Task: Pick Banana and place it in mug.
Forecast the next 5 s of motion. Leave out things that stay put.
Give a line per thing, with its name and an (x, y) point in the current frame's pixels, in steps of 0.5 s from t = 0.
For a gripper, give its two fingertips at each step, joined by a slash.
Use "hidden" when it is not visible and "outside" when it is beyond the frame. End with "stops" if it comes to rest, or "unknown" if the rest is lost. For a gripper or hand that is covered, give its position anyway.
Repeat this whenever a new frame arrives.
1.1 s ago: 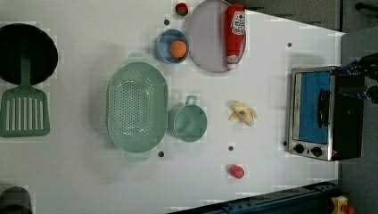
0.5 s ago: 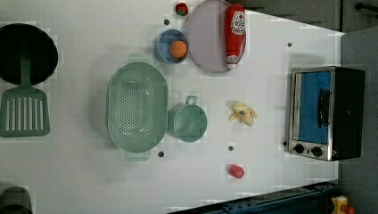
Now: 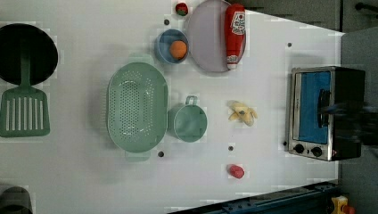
yellow peeled toy banana: (243, 113) (243, 113) (243, 114) (242, 115) (240, 109) (284, 108) (300, 113) (258, 127) (212, 126) (207, 120) (198, 122)
black two-finger gripper: (319, 110)/(334, 135) (269, 119)/(276, 125) (243, 114)/(248, 115) (230, 119)/(236, 119) (236, 114)/(240, 114) (277, 115)/(281, 115) (293, 121)/(297, 121) (251, 136)/(256, 136) (206, 135)/(212, 131) (200, 127)/(208, 121) (209, 118)/(224, 124)

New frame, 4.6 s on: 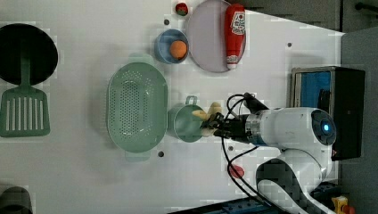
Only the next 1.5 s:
yellow peeled toy banana: (209, 119) (194, 123) (187, 125) (187, 125)
black two-finger gripper: (202, 125)/(210, 119) (212, 115)/(229, 126) (264, 96)/(285, 119) outside

